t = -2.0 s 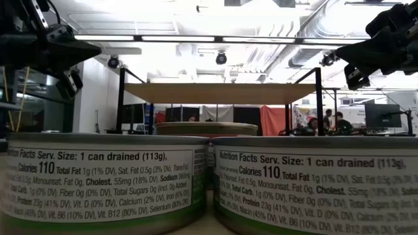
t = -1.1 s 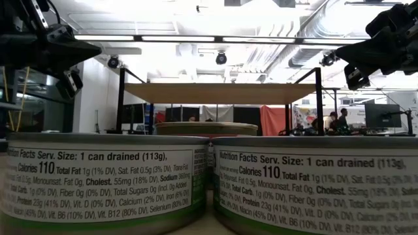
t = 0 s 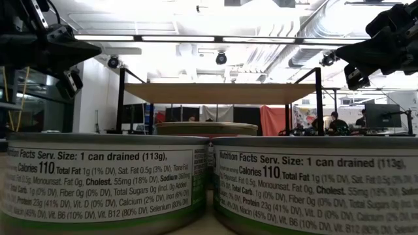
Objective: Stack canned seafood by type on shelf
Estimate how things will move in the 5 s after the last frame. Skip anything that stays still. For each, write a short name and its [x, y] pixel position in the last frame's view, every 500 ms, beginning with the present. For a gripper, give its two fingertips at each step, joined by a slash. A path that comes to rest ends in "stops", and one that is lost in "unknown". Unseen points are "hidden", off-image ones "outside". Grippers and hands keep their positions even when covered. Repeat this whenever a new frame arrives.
robot's left gripper: [101, 52]/[101, 52] [101, 52]/[101, 52] [101, 52]/[101, 52] [101, 52]/[101, 52] [101, 52]/[101, 52] [106, 51]/[106, 51] [108, 44]/[108, 44] [118, 26]/[118, 26] [194, 56]/[194, 56] [291, 90]/[291, 90] [336, 127]/[336, 127]
robot's right gripper: [336, 54]/[336, 54] [336, 54]/[336, 54] [336, 51]/[336, 51] outside outside outside outside [335, 128]/[335, 128] [308, 79]/[308, 79] outside outside

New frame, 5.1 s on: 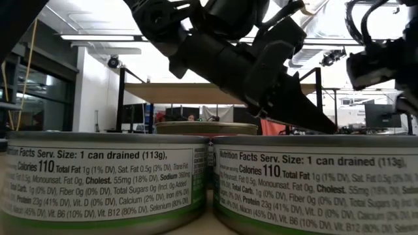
robot's left gripper: [334, 130]/[334, 130] [290, 143]/[290, 143] [260, 142]/[260, 142] [244, 129]/[244, 129] [223, 112]/[223, 112] [232, 123]/[232, 123] [230, 146]/[230, 146] [208, 141]/[208, 141] [204, 119]/[204, 119] [189, 118]/[189, 118] [191, 143]/[191, 143]
robot's right gripper: outside [346, 148]/[346, 148] [308, 137]/[308, 137] [299, 116]/[299, 116] [300, 144]/[300, 144] [288, 158]/[288, 158] [279, 151]/[279, 151] [261, 109]/[261, 109] [262, 120]/[262, 120] [255, 139]/[255, 139] [253, 148]/[253, 148]

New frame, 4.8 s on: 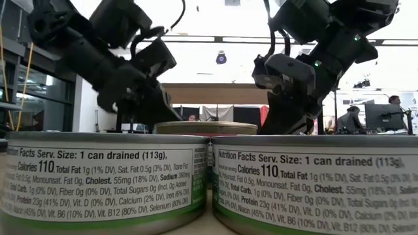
green-label tuna can: hidden hidden [209, 119] hidden hidden hidden hidden hidden hidden hidden [233, 120]
robot's left gripper: [191, 135]/[191, 135] [188, 147]/[188, 147] [177, 160]/[177, 160] [168, 162]/[168, 162] [173, 105]/[173, 105] [189, 127]/[189, 127] [177, 124]/[177, 124] [218, 101]/[218, 101] [233, 138]/[233, 138] [231, 137]/[231, 137] [212, 159]/[212, 159]
robot's right gripper: [256, 150]/[256, 150] [242, 136]/[242, 136] [221, 106]/[221, 106] [197, 59]/[197, 59] [214, 101]/[214, 101] [210, 131]/[210, 131] [222, 148]/[222, 148] [263, 122]/[263, 122] [307, 146]/[307, 146] [286, 159]/[286, 159] [246, 103]/[246, 103]

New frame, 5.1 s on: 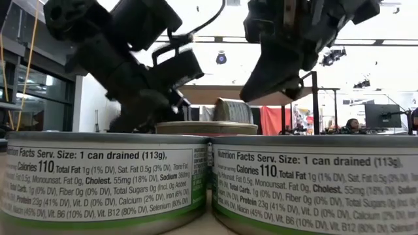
green-label tuna can: [233, 120] [225, 122] [225, 122] [224, 122] [223, 122] [232, 123] [280, 76] [280, 65] [265, 67] [261, 75] [263, 81]
robot's left gripper: [208, 164]/[208, 164] [184, 161]/[184, 161] [123, 125]/[123, 125] [120, 110]/[120, 110] [120, 110]/[120, 110] [122, 110]/[122, 110] [147, 84]/[147, 84] [186, 4]/[186, 4] outside outside outside
robot's right gripper: [242, 97]/[242, 97] [219, 43]/[219, 43] [215, 62]/[232, 80] [210, 91]/[236, 104] [207, 110]/[235, 119] [230, 120]/[251, 125] [280, 75]/[284, 79] [295, 18]/[301, 23] [268, 51]/[273, 56] [265, 69]/[271, 74] [267, 72]/[278, 78]

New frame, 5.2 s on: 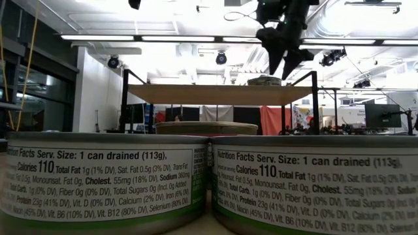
robot's left gripper: outside outside outside outside outside [196, 0]/[196, 0] [176, 19]/[176, 19] [174, 26]/[174, 26] [213, 67]/[213, 67] [252, 114]/[252, 114] [249, 132]/[249, 132]
robot's right gripper: [272, 75]/[282, 80] [298, 31]/[302, 36] outside [413, 108]/[413, 108] outside outside outside [310, 152]/[310, 152] [281, 109]/[281, 109] [326, 153]/[326, 153] [293, 156]/[293, 156]

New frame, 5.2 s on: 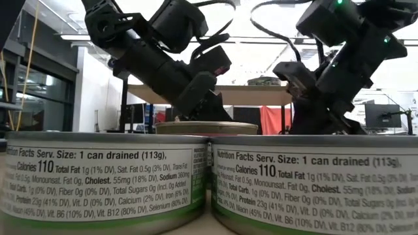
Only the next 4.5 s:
silver seafood can: hidden hidden hidden hidden hidden [216, 121] [204, 123] [194, 124] stops
robot's left gripper: [243, 140]/[243, 140] [236, 146]/[236, 146] [227, 121]/[227, 121] [221, 122]/[221, 122] [219, 139]/[219, 139] [203, 154]/[203, 154] [175, 165]/[175, 165] [123, 101]/[123, 101] [120, 43]/[120, 43] [118, 33]/[118, 33]
robot's right gripper: [287, 149]/[287, 149] [264, 120]/[264, 120] [282, 137]/[282, 137] [273, 154]/[273, 154] [266, 154]/[266, 154] [231, 110]/[231, 110] [222, 87]/[222, 87] [182, 74]/[189, 82] [178, 89]/[200, 97] [179, 107]/[203, 116]

